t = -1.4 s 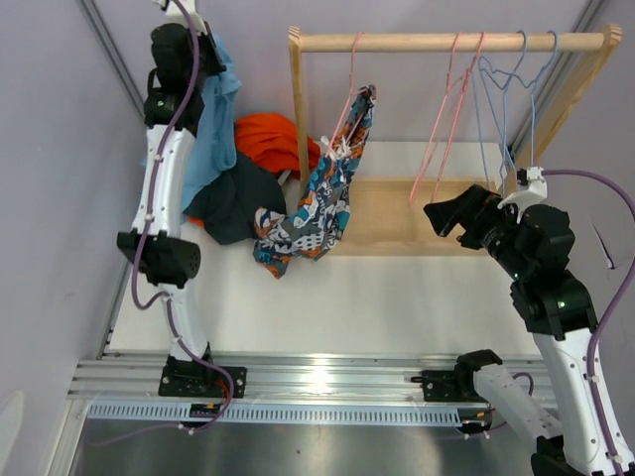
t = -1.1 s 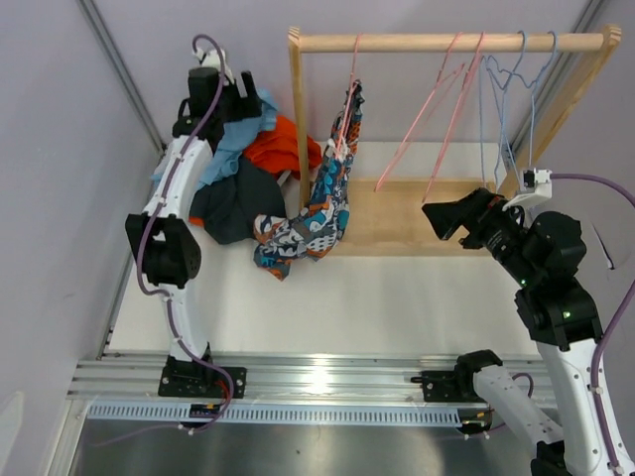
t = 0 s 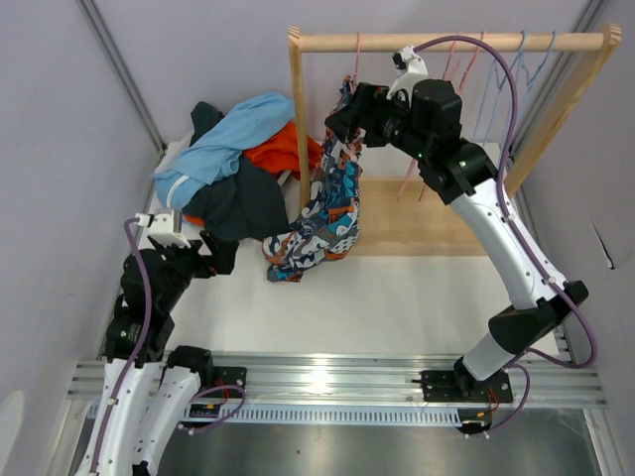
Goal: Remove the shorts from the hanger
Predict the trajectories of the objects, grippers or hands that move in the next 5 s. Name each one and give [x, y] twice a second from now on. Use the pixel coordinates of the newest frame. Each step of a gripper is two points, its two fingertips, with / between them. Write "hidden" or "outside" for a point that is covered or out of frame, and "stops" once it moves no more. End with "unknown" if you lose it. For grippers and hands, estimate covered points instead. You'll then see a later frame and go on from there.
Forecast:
patterned shorts: [321, 205] [329, 196] [349, 184] [373, 184] [379, 192] [371, 197] [363, 217] [318, 244] [256, 219] [221, 158] [237, 165]
pink wire hanger: [353, 109] [354, 103] [373, 95] [402, 93] [412, 106] [415, 137] [426, 171] [416, 147] [404, 118] [404, 114] [394, 115]
robot's left gripper: [203, 241]/[237, 240] [214, 238]/[247, 241] [330, 186]/[363, 212] [373, 217]/[396, 236] [377, 259]/[377, 259] [357, 283]/[357, 283] [364, 150]/[364, 150] [291, 233]/[291, 233] [225, 194]/[225, 194] [176, 12]/[176, 12] [232, 115]/[261, 111]
robot's right gripper: [328, 121]/[357, 121] [342, 114]/[342, 114] [366, 100]/[366, 100] [391, 94]/[391, 94] [404, 97]/[404, 97] [408, 108]/[408, 108] [411, 193]/[411, 193] [410, 100]/[410, 100] [385, 115]/[385, 115] [384, 176]/[411, 191] [386, 216]/[412, 228]

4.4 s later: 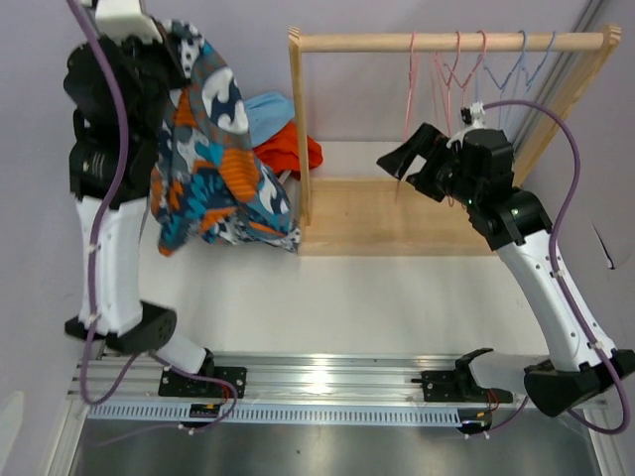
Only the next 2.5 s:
patterned shorts: [215, 156] [238, 164] [233, 169] [226, 168] stops
pink wire hanger: [408, 114] [393, 115] [397, 116] [403, 117] [400, 117] [406, 117]
robot's left gripper: [175, 39]/[175, 39] [234, 75]/[247, 74] [198, 120]/[234, 113] [177, 223]/[215, 222] [194, 242]/[229, 242] [199, 244]/[234, 244]
robot's right gripper: [381, 160]/[408, 177] [386, 215]/[411, 228] [409, 203]/[438, 211] [452, 239]/[483, 248] [464, 253]/[498, 261] [465, 255]/[499, 262]

